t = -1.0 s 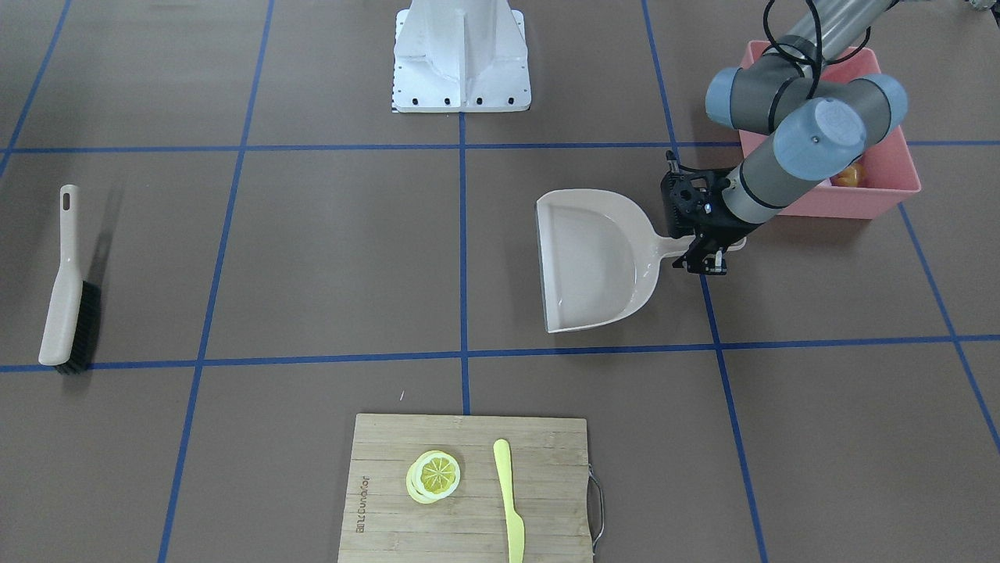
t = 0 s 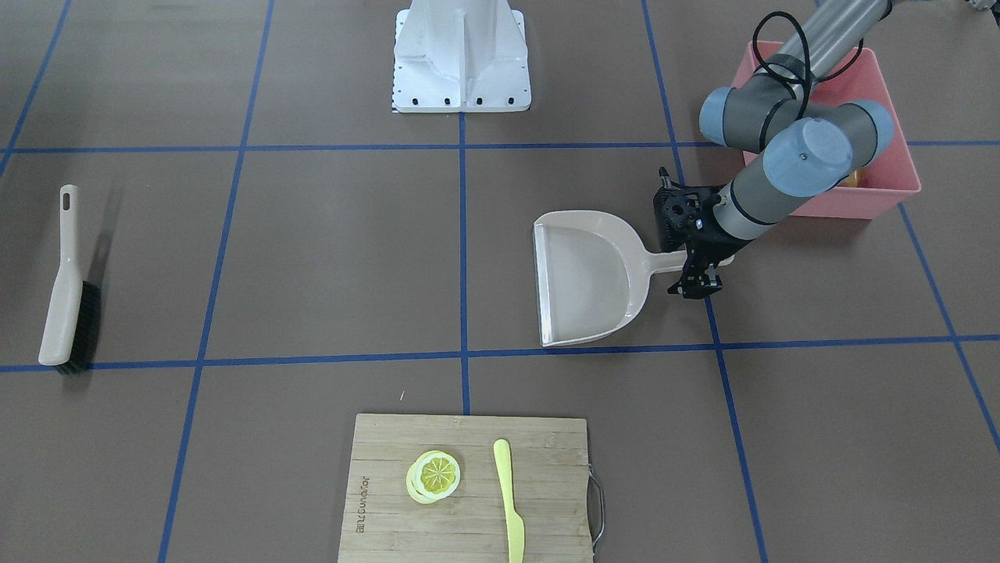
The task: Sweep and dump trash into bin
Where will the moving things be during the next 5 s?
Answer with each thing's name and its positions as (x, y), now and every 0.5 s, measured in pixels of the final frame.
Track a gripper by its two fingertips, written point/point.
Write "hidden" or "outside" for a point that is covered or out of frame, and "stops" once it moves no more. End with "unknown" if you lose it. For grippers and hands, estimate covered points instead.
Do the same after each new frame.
robot's left gripper: (672, 296)/(667, 256) (685, 296)/(677, 246) (705, 280)/(685, 228) (836, 292)/(772, 251) outside/(928, 245) outside outside outside outside outside outside

